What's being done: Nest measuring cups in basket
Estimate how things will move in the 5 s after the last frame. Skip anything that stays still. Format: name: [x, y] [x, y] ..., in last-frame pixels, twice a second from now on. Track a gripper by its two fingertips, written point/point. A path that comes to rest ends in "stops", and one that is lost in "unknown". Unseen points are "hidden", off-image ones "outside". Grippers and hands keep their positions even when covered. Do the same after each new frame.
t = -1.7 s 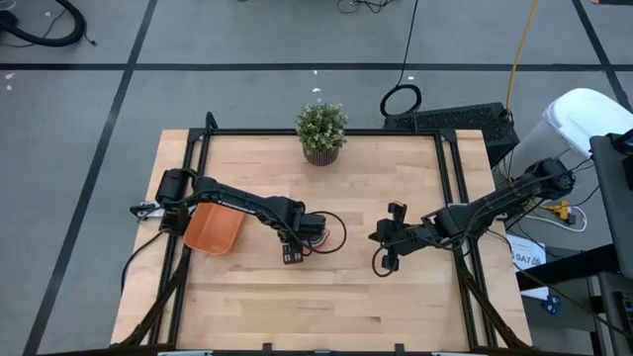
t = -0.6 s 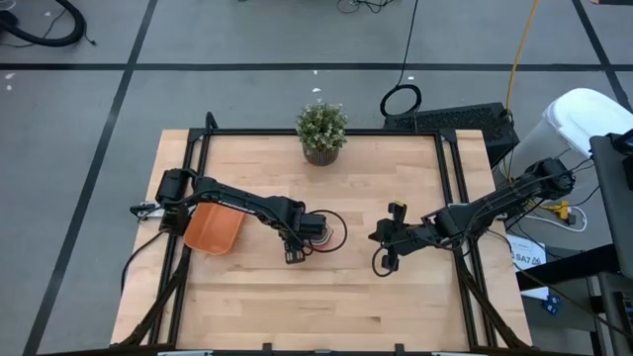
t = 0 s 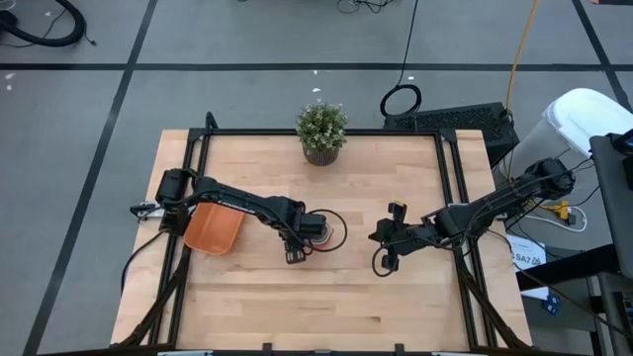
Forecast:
red measuring cup: [316, 237] [316, 232] [314, 229] [312, 227] [309, 228] stops
gray measuring cup: [316, 233] [316, 229] [314, 225] [312, 223] [309, 224] [306, 225] [306, 224] stops
purple measuring cup: [315, 232] [315, 228] [314, 224] [312, 222] [309, 223] [305, 224] [304, 224] [307, 222] stops
robot's left gripper: [295, 234]/[297, 243] [295, 232]/[297, 241] [292, 224]/[294, 233] [292, 222]/[294, 231] [289, 225]/[291, 234] stops

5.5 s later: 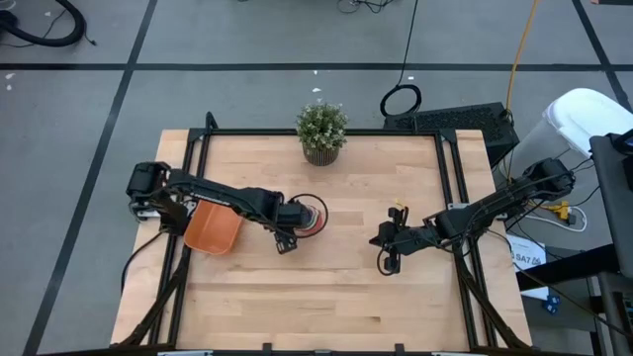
red measuring cup: [306, 222] [300, 220] [291, 218] [271, 208] [252, 205] [233, 211] [217, 221] [214, 220] [215, 216] [215, 212] [220, 210]
gray measuring cup: [303, 218] [297, 216] [288, 214] [267, 206] [247, 203] [229, 210] [214, 219] [212, 218] [213, 214] [214, 210] [218, 208]
purple measuring cup: [301, 217] [295, 215] [286, 213] [265, 205] [244, 203] [227, 210] [212, 219] [210, 218] [211, 214] [212, 210] [216, 208]
blue measuring cup: hidden hidden hidden hidden [242, 203] [225, 210] [210, 219] [209, 218] [210, 215] [211, 211] [215, 209]
robot's left gripper: [286, 223]/[289, 232] [277, 219]/[280, 228] [271, 220]/[275, 229] [263, 218]/[268, 226] [230, 215]/[237, 223] [213, 224]/[222, 230] [198, 235]/[206, 240] [198, 237]/[206, 242] [200, 236]/[208, 240] [200, 228]/[209, 233] [206, 218]/[214, 222]
robot's right gripper: [370, 242]/[370, 242] [370, 242]/[370, 242] [370, 241]/[370, 241] [367, 233]/[367, 233] [364, 232]/[364, 232] stops

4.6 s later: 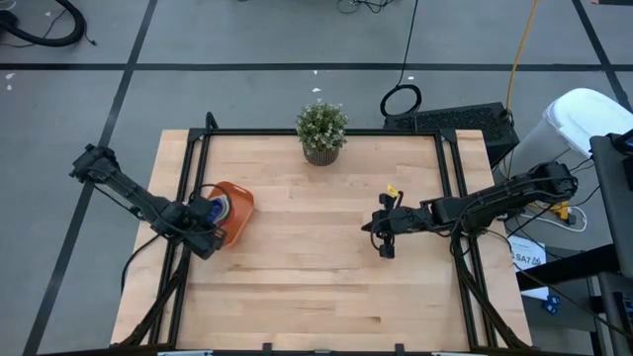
robot's left gripper: [201, 227]/[210, 231] [209, 218]/[217, 222] [208, 221]/[217, 226] [209, 222]/[217, 227] [208, 227]/[219, 233] [206, 225]/[220, 234] [212, 218]/[227, 227] [242, 218]/[251, 226] [252, 220]/[253, 220] [251, 212]/[251, 212] [245, 215]/[245, 215]

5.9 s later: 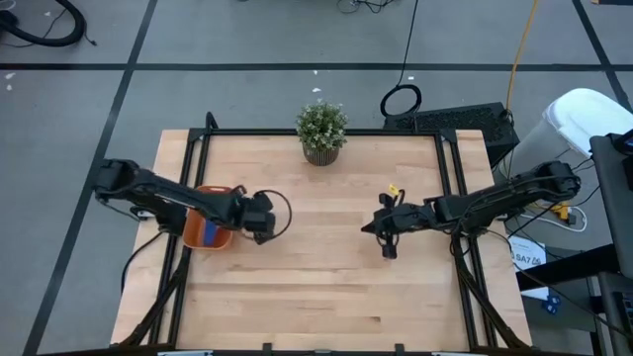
robot's left gripper: [259, 213]/[259, 214] [276, 210]/[276, 211] [266, 210]/[266, 210] [264, 204]/[264, 204] [253, 207]/[253, 207] [245, 205]/[245, 205] [246, 207]/[246, 207] stops
robot's right gripper: [362, 230]/[362, 230] [372, 209]/[372, 209] [379, 197]/[379, 197] [377, 193]/[377, 193] [390, 194]/[390, 194] [396, 199]/[396, 199] [395, 208]/[395, 208] [396, 211]/[396, 211] stops

